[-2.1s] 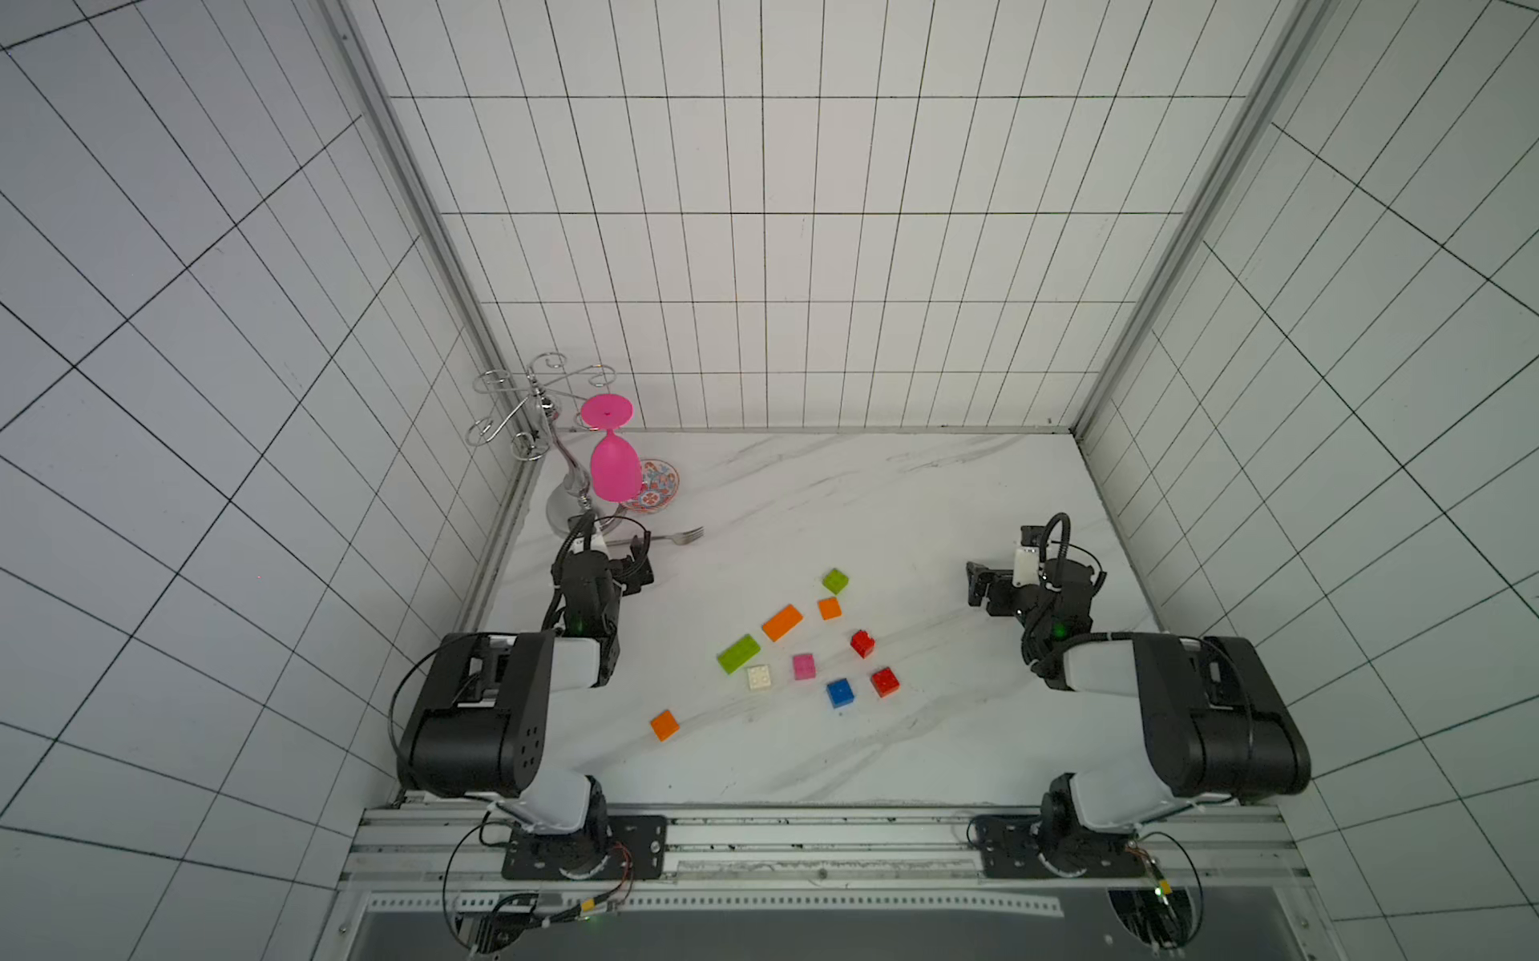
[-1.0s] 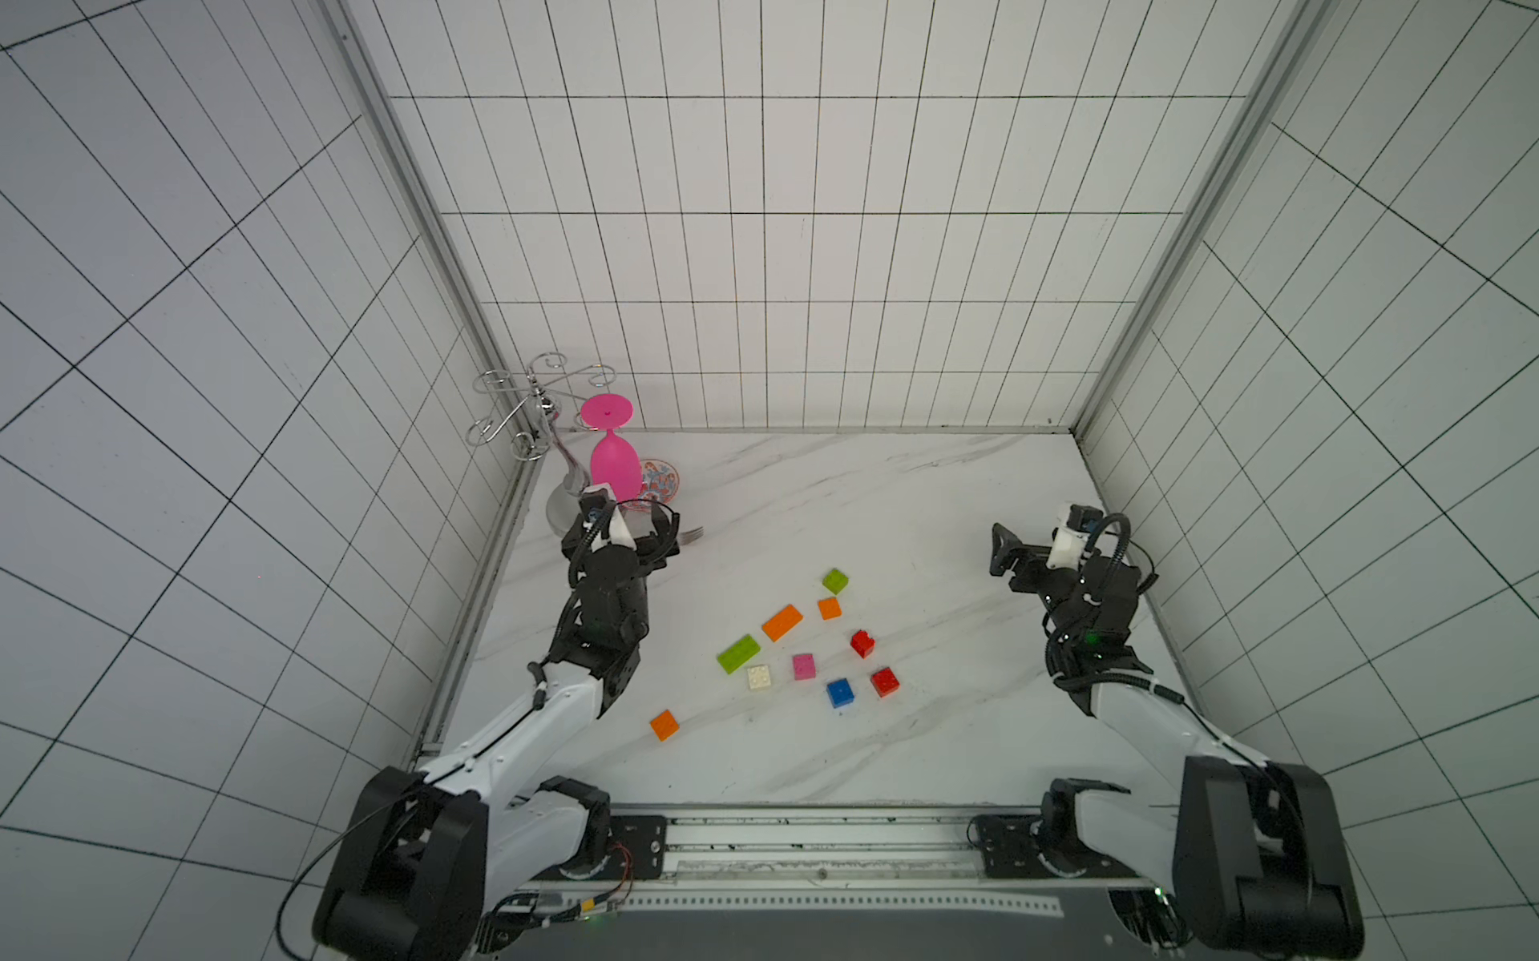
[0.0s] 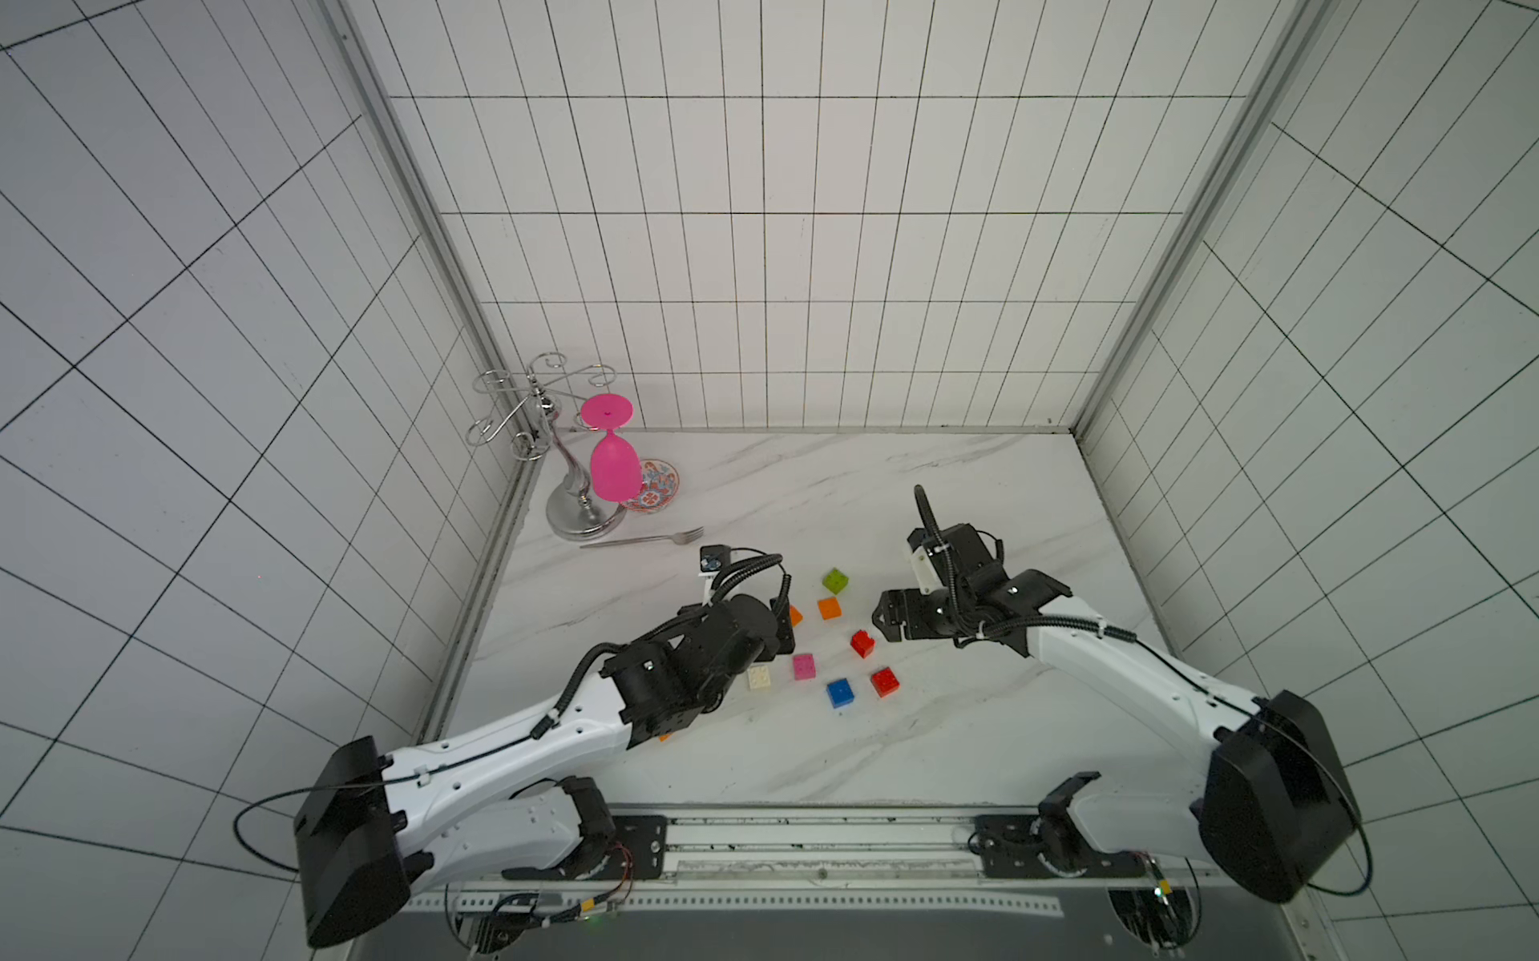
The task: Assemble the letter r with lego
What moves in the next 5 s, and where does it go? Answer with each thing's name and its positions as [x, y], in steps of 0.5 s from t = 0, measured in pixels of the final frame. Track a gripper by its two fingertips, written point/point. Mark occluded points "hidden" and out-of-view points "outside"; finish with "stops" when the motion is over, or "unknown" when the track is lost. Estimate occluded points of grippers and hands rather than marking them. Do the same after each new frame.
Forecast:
robot's left gripper: [721, 606]/[785, 601] [712, 641]/[766, 625] [776, 612]/[828, 620] [829, 624]/[867, 649] [846, 638]/[871, 657] [859, 636]/[875, 649] [860, 641]/[871, 651] [858, 625]/[870, 635] [854, 617]/[862, 634] [868, 625]/[874, 643] [870, 629]/[876, 648]
robot's right gripper: [875, 618]/[922, 616] [856, 629]/[891, 621] [896, 604]/[927, 620] [930, 606]/[952, 628] [936, 607]/[956, 629] [937, 608]/[956, 630] [937, 609]/[955, 630] [937, 606]/[956, 626] [896, 608]/[920, 615] [868, 628]/[897, 630] [858, 629]/[881, 629]

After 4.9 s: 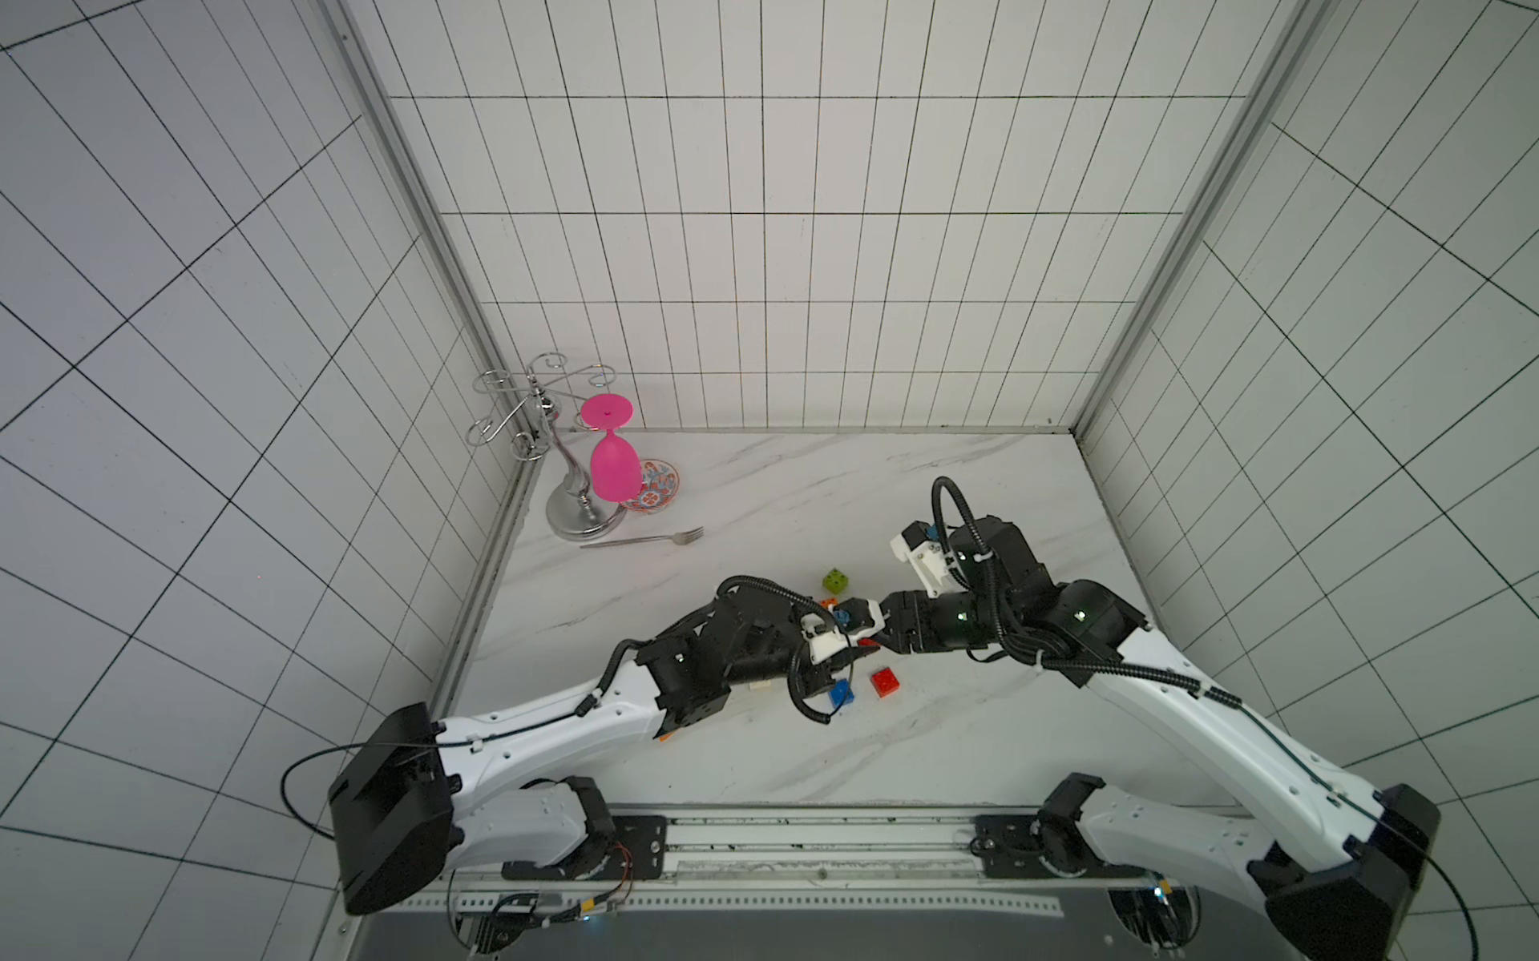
small red lego brick: [868, 641] [870, 644] [882, 640] [894, 643] [881, 665] [878, 673] hidden hidden hidden hidden [868, 663]
robot's left gripper: [870, 629]/[876, 647] [872, 633]/[878, 651] [866, 617]/[882, 659] [782, 613]/[840, 628] [744, 642]/[792, 630] [751, 643]/[797, 633] [752, 644]/[798, 633] [751, 641]/[796, 631] [741, 642]/[787, 632] [725, 645]/[775, 630] [729, 680]/[768, 659]
robot's right gripper: [858, 628]/[882, 628] [857, 636]/[877, 636] [863, 633]/[880, 633] [889, 651]/[908, 644] [879, 665]/[897, 656] [878, 675]/[895, 665] [877, 680]/[894, 670] [875, 682]/[893, 673] [873, 682]/[891, 674] [886, 675]/[905, 667] [857, 677]/[877, 670]

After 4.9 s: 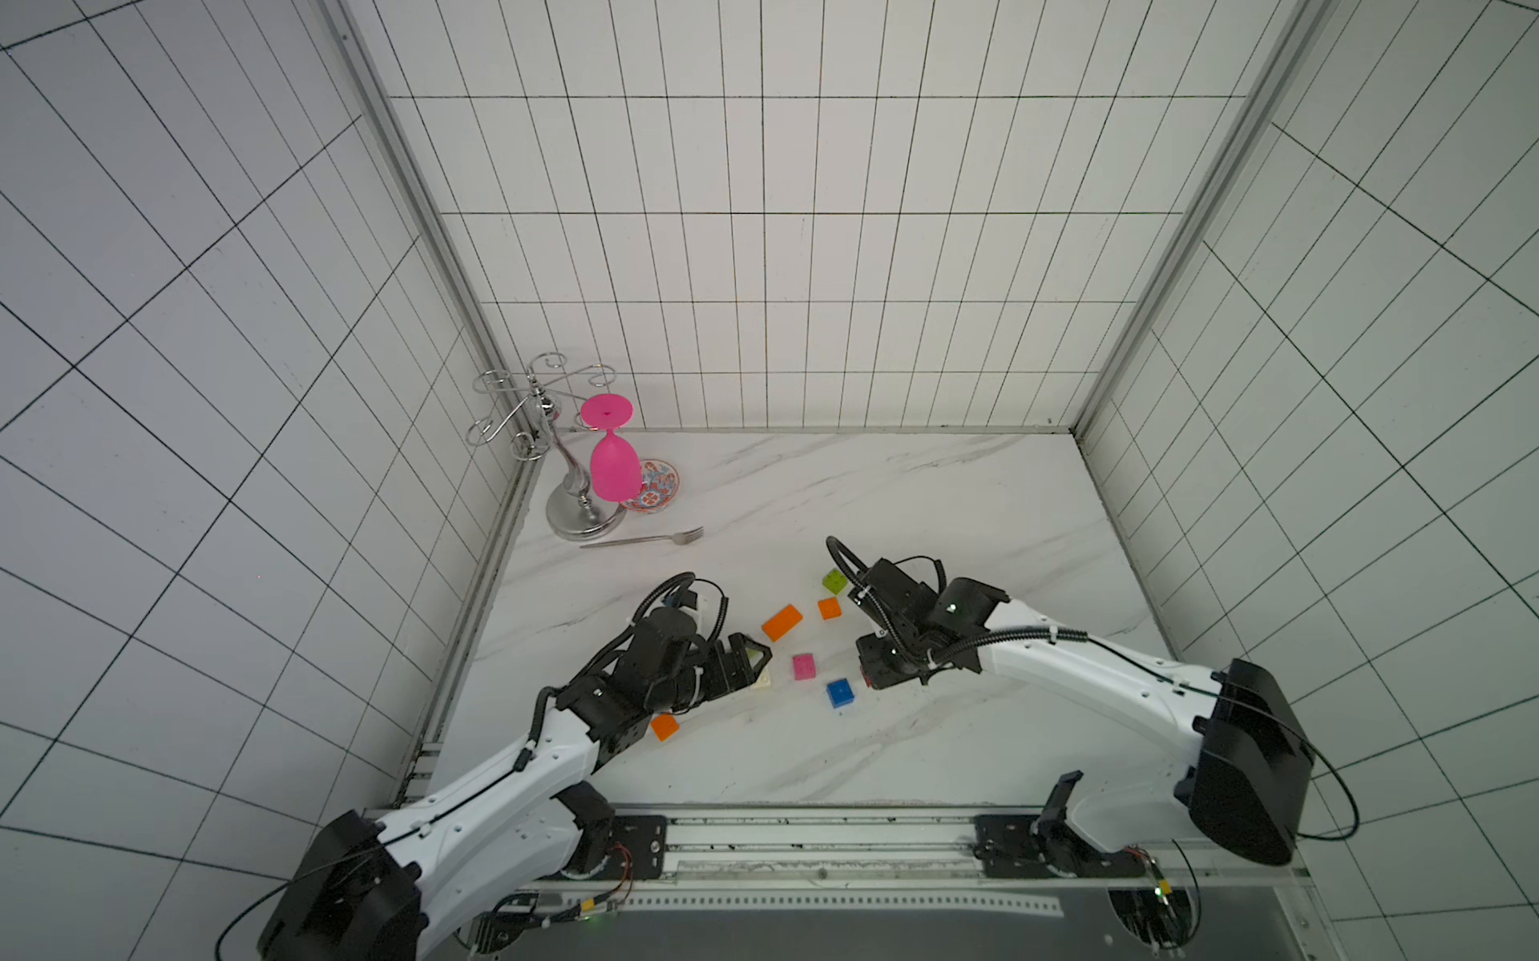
small red lego brick: hidden [839, 687] [839, 687] [839, 688] [851, 684] [885, 668] [880, 651] stops
small blue lego brick: [839, 692] [839, 692] [839, 692] [839, 692] [851, 687] [885, 670] [878, 656] stops
robot's left gripper: [728, 672]/[769, 653] [734, 676]/[771, 654] [734, 677]/[773, 659] [730, 677]/[768, 659] [718, 680]/[757, 661] [711, 677]/[753, 655] [722, 641]/[770, 627] [721, 641]/[765, 628] [691, 625]/[719, 599] stops
robot's right gripper: [867, 669]/[887, 663] [832, 682]/[852, 674] [832, 684]/[851, 677] [833, 685]/[853, 679] [836, 688]/[855, 682] [877, 659]/[896, 654] [871, 643]/[892, 638] [845, 626]/[882, 616] [786, 605]/[820, 613] [766, 596]/[800, 612] [767, 606]/[800, 620]

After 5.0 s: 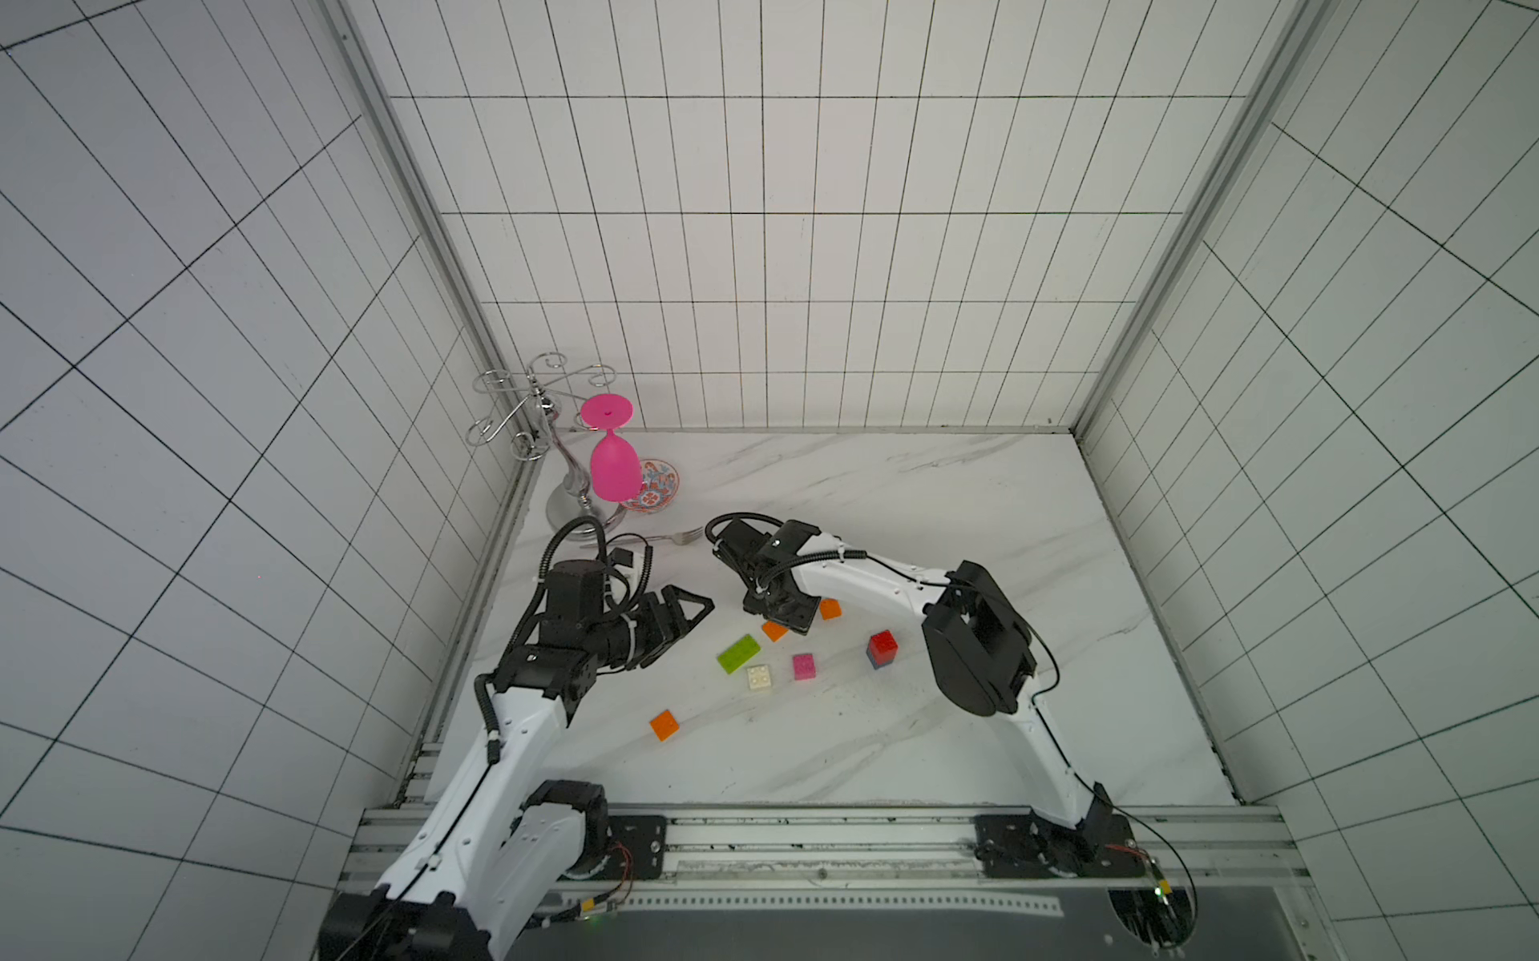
long orange lego brick: [782, 622] [782, 625] [784, 625] [822, 569] [837, 586] [849, 613] [839, 622] stops
robot's left gripper: [684, 627]/[711, 604] [684, 629]/[711, 607] [683, 631]/[710, 609] [706, 599]/[741, 581] [765, 570]/[795, 550] [778, 581]/[804, 563] [775, 593]/[799, 577] [775, 594]/[799, 578] [760, 595]/[783, 577] [749, 585]/[770, 567] [743, 586]/[765, 569]
robot's right gripper: [767, 606]/[800, 620] [769, 620]/[796, 631] [776, 623]/[794, 629] [811, 571]/[829, 571] [848, 615]/[865, 609] [840, 620]/[857, 615] [831, 629]/[848, 624] [836, 634]/[853, 629] stops

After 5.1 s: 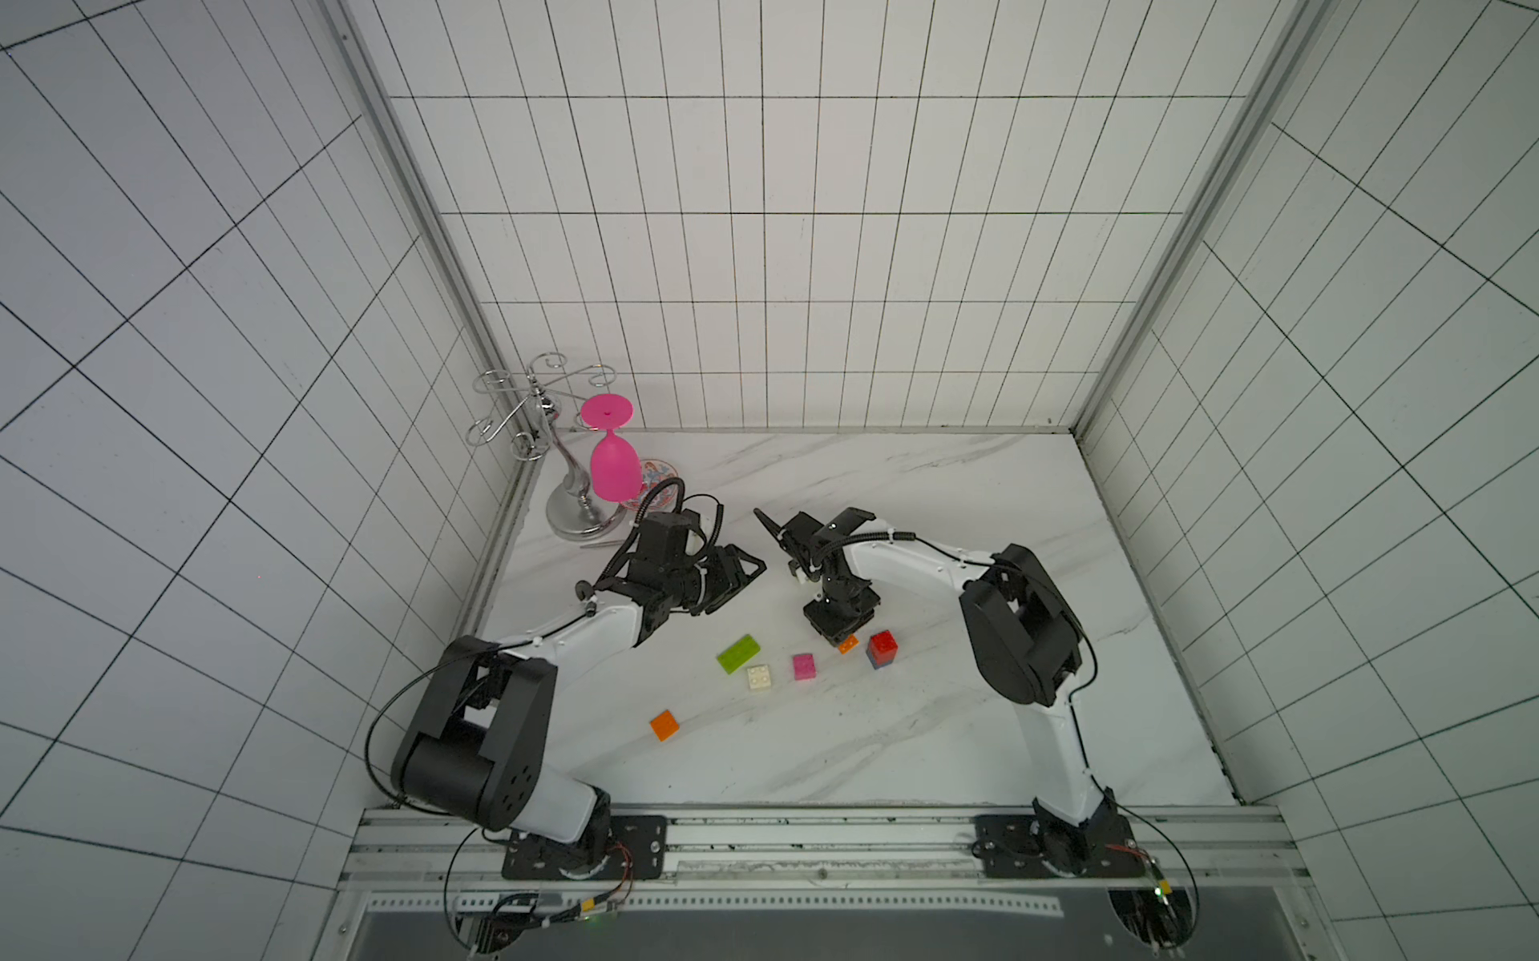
long orange lego brick: [837, 634] [834, 632] [828, 620] [819, 596] [798, 596] [791, 608] [779, 598] stops
robot's left gripper: [743, 584]/[764, 567] [740, 585]/[762, 568] [739, 586]/[761, 570] [728, 583]/[755, 560] [743, 586]/[766, 568] [766, 593]/[783, 581] [777, 597]/[789, 589] stops
robot's right gripper: [834, 644]/[848, 633] [823, 642]/[850, 625] [830, 638]/[844, 629] [821, 616]/[834, 607] [795, 616]/[805, 601] [795, 626]/[805, 610] [787, 617]/[797, 601] [788, 620]/[798, 605] [782, 603]/[800, 575] [777, 608]/[795, 581] [774, 612]/[790, 589]

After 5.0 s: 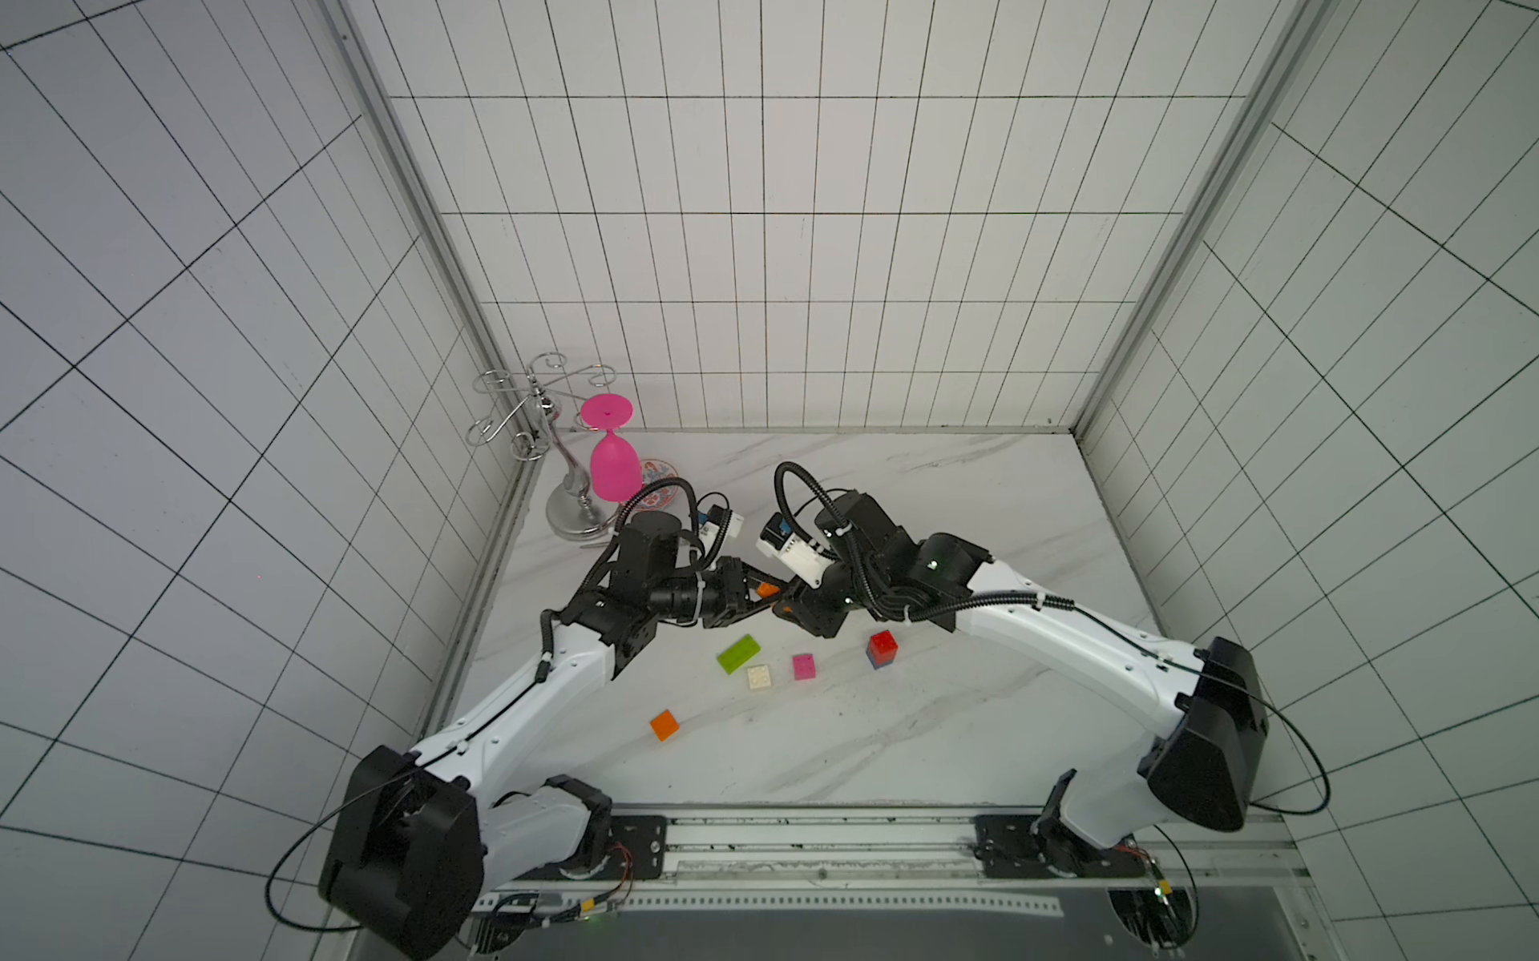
long orange lego brick: [777, 598] [777, 598] [777, 598] [777, 598] [798, 596] [885, 604] [886, 634] stops
small orange lego brick: hidden hidden hidden [786, 610] [786, 610] hidden [894, 644] stops
robot's left gripper: [784, 593]/[789, 589] [784, 593]/[789, 589] [784, 593]/[789, 589] [784, 592]/[789, 589] [767, 595]/[793, 577] [758, 619]/[803, 614] [760, 623]/[811, 627] stops
robot's right gripper: [774, 612]/[790, 589] [773, 615]/[789, 591] [773, 613]/[791, 587] [775, 610]/[789, 589] [788, 598]/[802, 583] [878, 617]/[897, 610] [875, 630]/[893, 623] stops

